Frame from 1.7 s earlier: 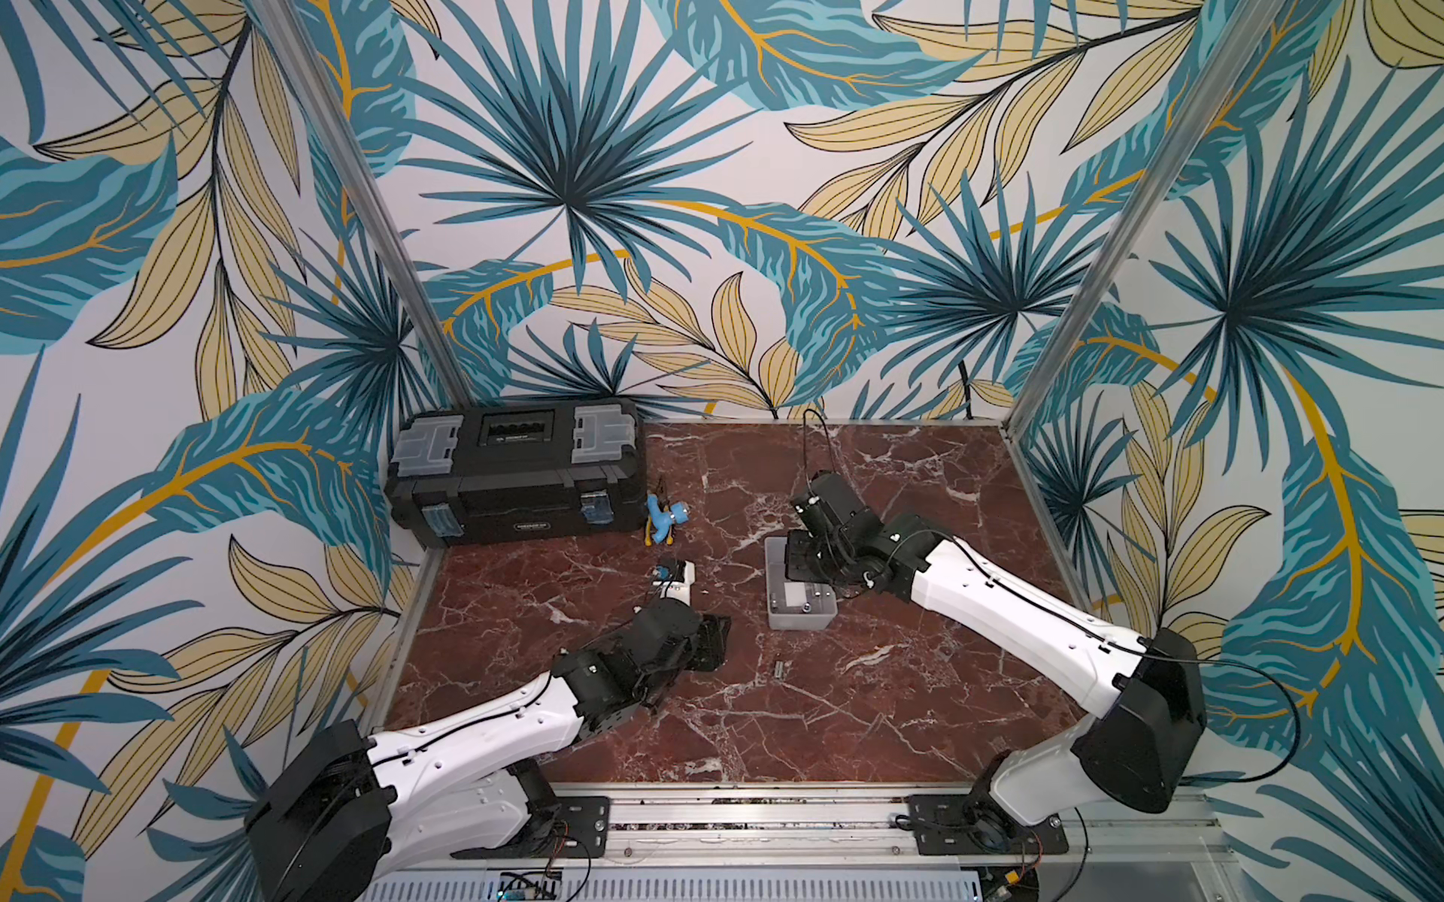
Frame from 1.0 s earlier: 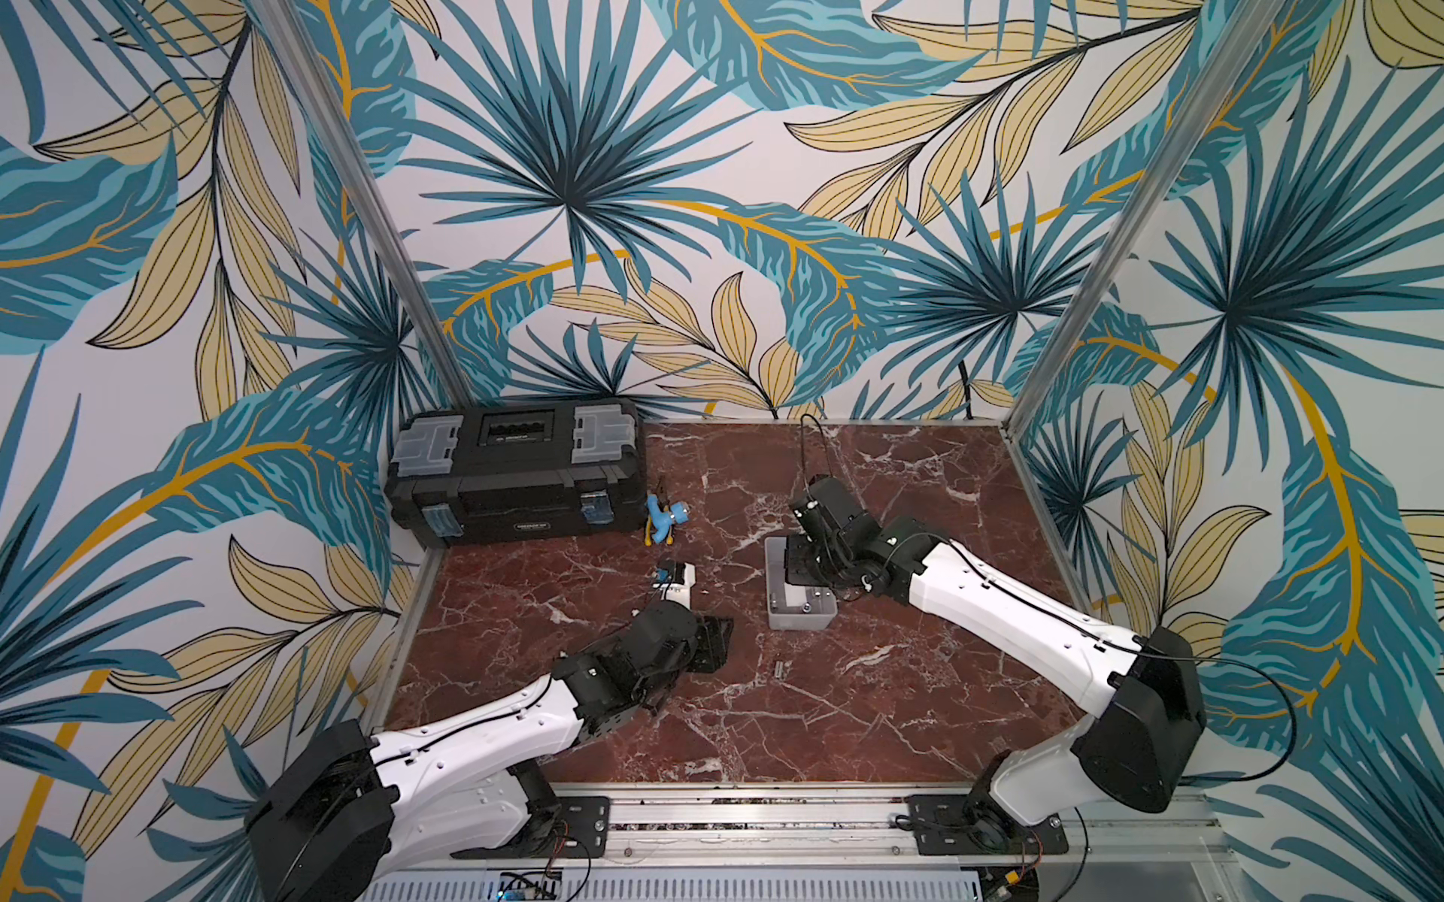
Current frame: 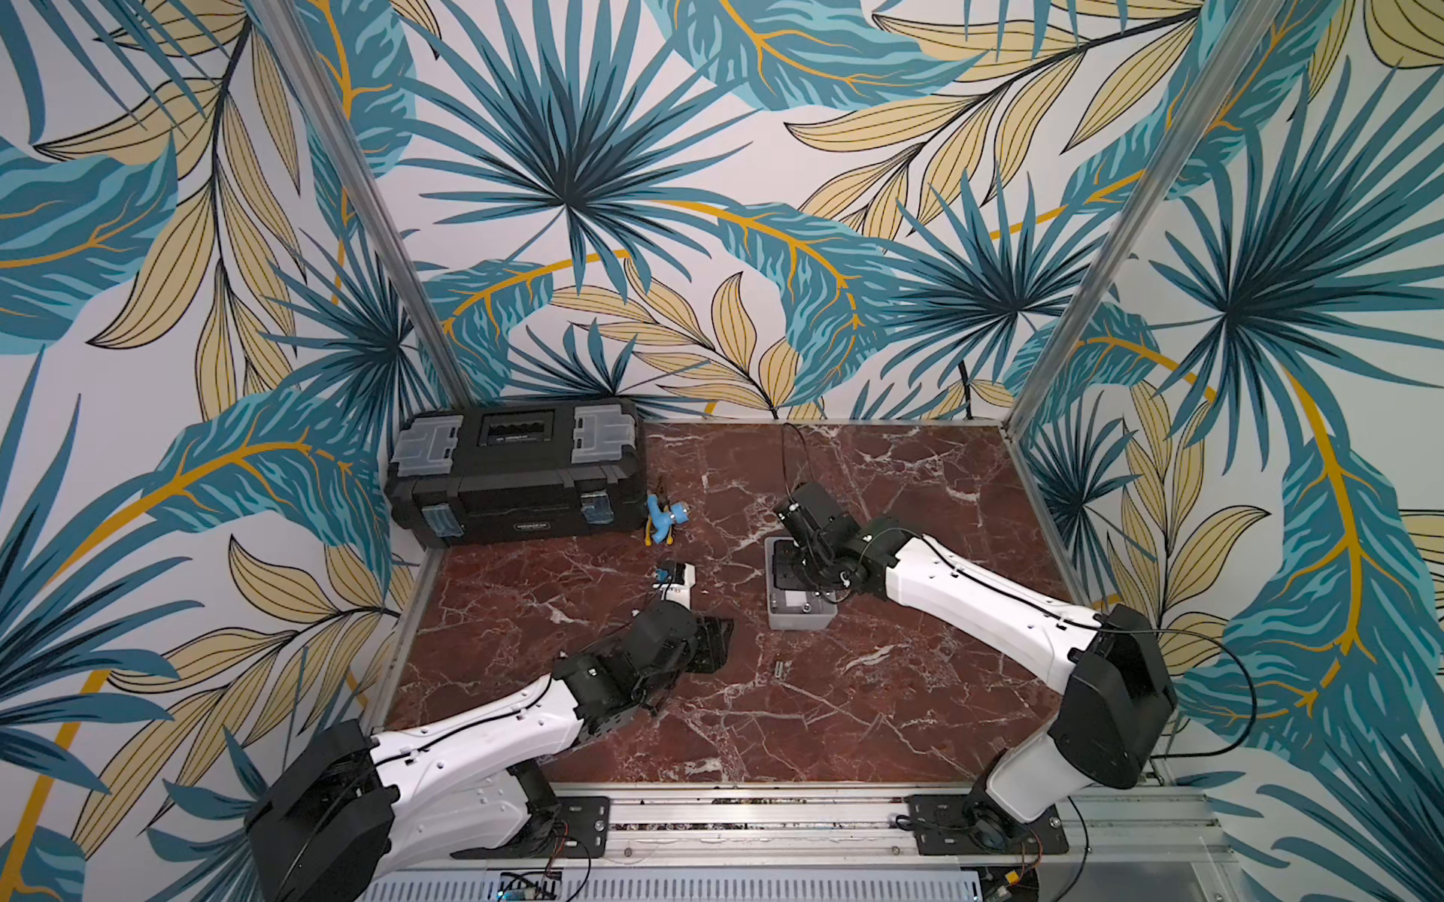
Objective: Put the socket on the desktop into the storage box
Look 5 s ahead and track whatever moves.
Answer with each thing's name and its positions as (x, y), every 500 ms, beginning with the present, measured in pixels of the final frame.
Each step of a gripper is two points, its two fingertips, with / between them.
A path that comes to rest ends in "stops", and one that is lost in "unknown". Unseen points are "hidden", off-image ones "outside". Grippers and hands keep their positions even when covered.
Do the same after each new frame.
right gripper: (781, 586)/(783, 559) (786, 592)/(787, 569) (787, 593)/(787, 571) (787, 593)/(787, 571) (784, 600)/(783, 575) (771, 640)/(766, 607) (776, 691)/(769, 660) (764, 687)/(759, 658) stops

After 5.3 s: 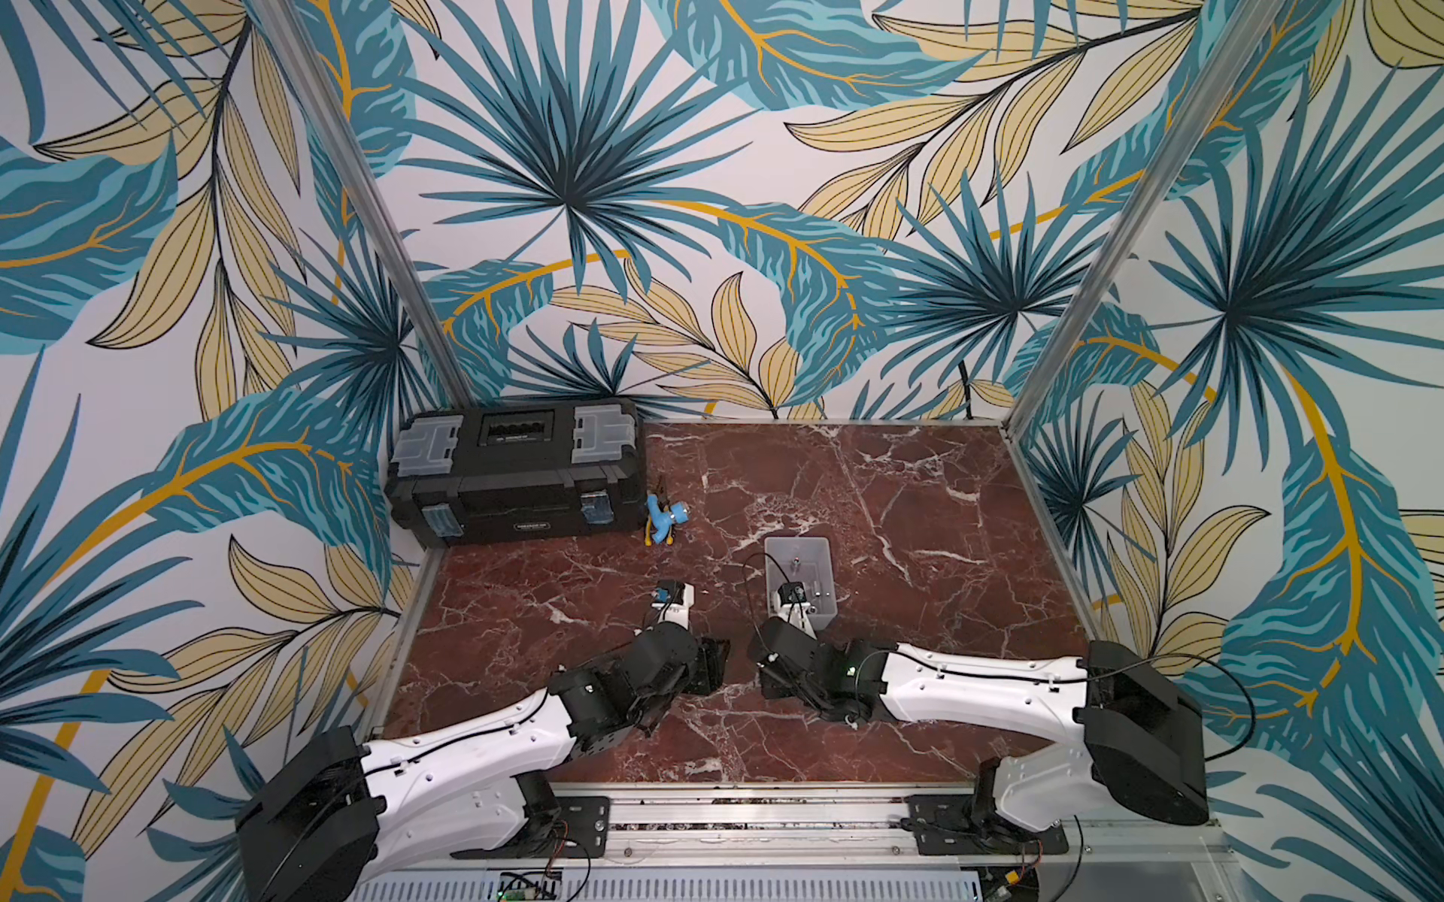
left gripper: (729, 643)/(720, 683) (729, 643)/(720, 683) (729, 643)/(720, 683) (727, 643)/(718, 683) (714, 643)/(707, 682) (699, 642)/(693, 679) (687, 641)/(681, 676) (681, 640)/(677, 674) (684, 636)/(679, 670) stops
right gripper: (763, 690)/(760, 667) (769, 679)/(767, 656) (790, 640)/(789, 617) (800, 611)/(801, 590) (799, 601)/(801, 580) (799, 600)/(800, 580) (799, 600)/(799, 580) (799, 600)/(799, 580) (801, 602)/(799, 577) (801, 593)/(799, 564) (773, 631)/(767, 598)

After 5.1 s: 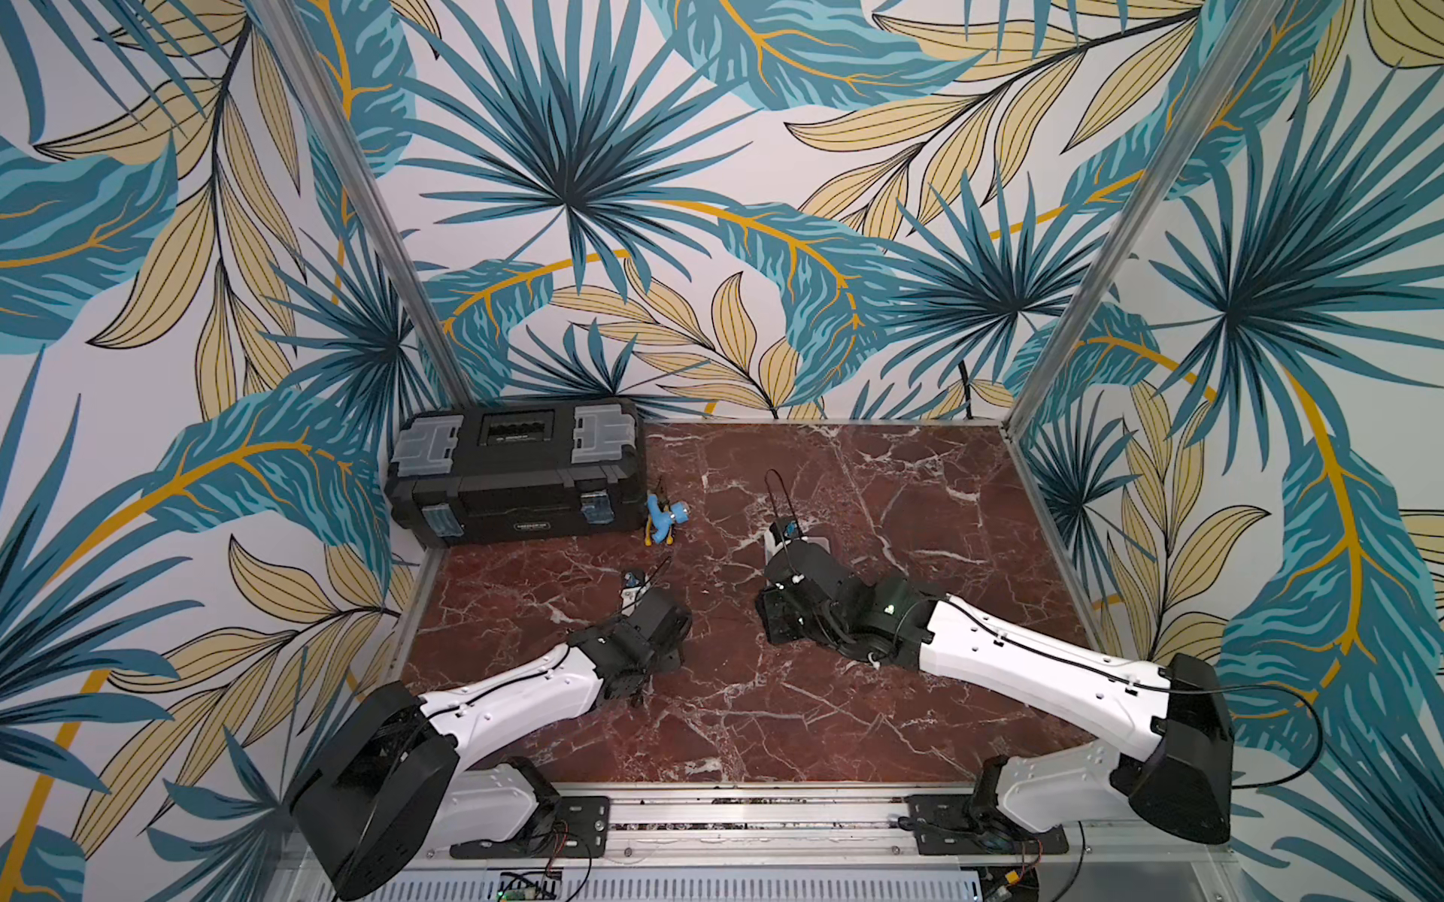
left gripper: (686, 625)/(677, 661) (683, 616)/(674, 650) (688, 607)/(681, 640) (690, 607)/(684, 640) (695, 607)/(686, 640) (697, 604)/(686, 640) (694, 617)/(688, 649) (724, 607)/(720, 625) (731, 604)/(726, 618) (731, 602)/(726, 616) (714, 605)/(709, 628)
right gripper: (767, 638)/(760, 604) (774, 657)/(770, 625) (776, 658)/(772, 625) (776, 661)/(772, 627) (778, 663)/(774, 629) (776, 663)/(774, 629) (770, 664)/(765, 631) (742, 654)/(729, 629) (736, 654)/(726, 625) (734, 646)/(725, 623) (768, 629)/(763, 605)

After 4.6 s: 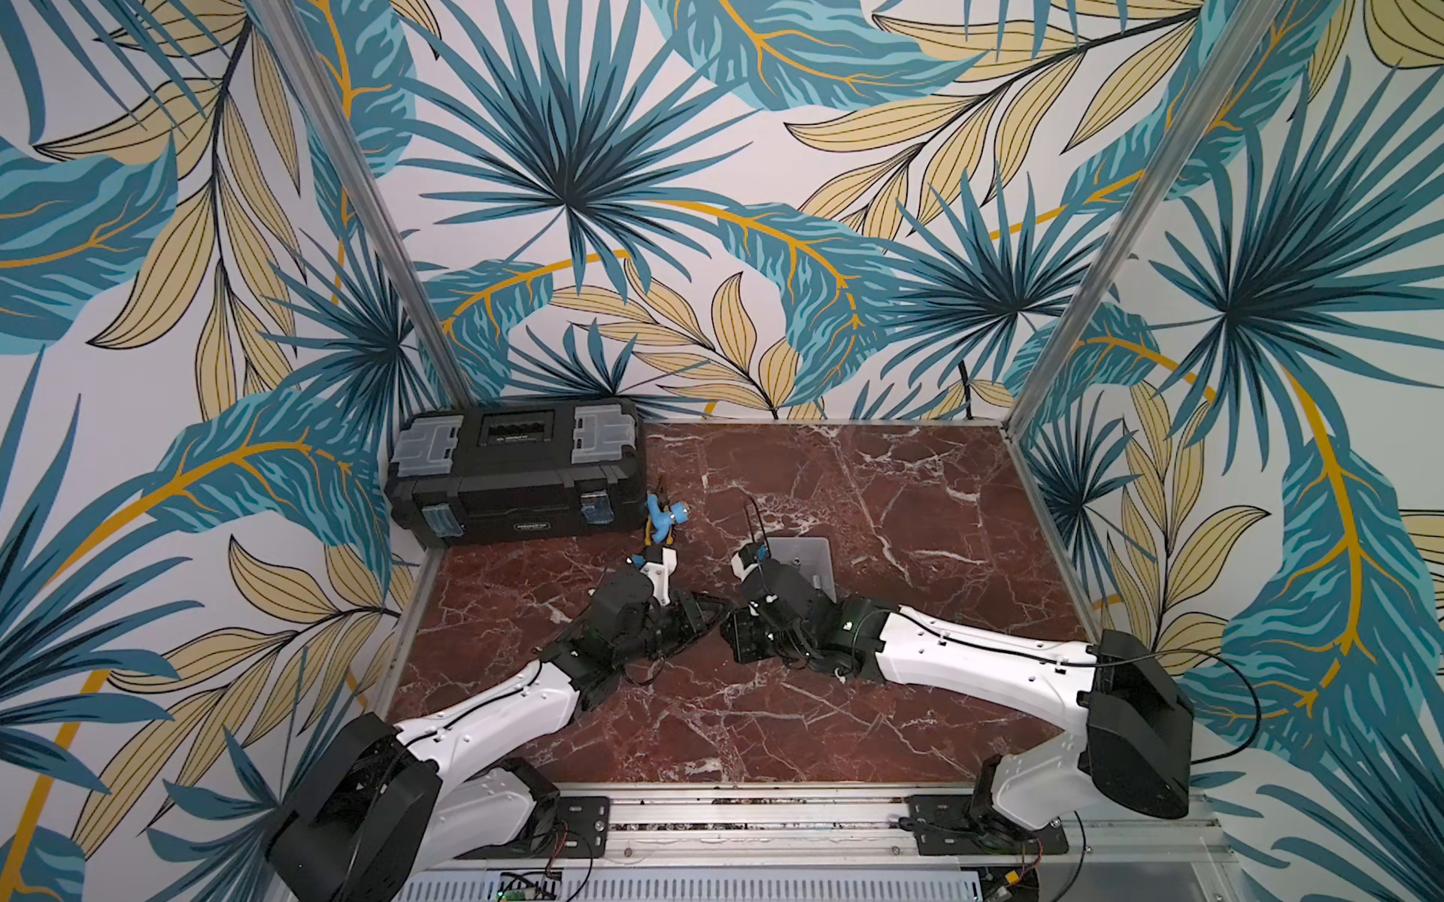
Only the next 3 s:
left gripper: (731, 602)/(726, 616) (709, 606)/(705, 631) (689, 608)/(684, 644) (672, 595)/(670, 638) (638, 555)/(648, 590) (556, 559)/(605, 566) (514, 569)/(592, 565)
right gripper: (733, 645)/(724, 622) (777, 626)/(773, 601) (813, 607)/(813, 580) (799, 598)/(799, 566) (842, 585)/(845, 547) (902, 577)/(962, 576) (927, 579)/(1017, 596)

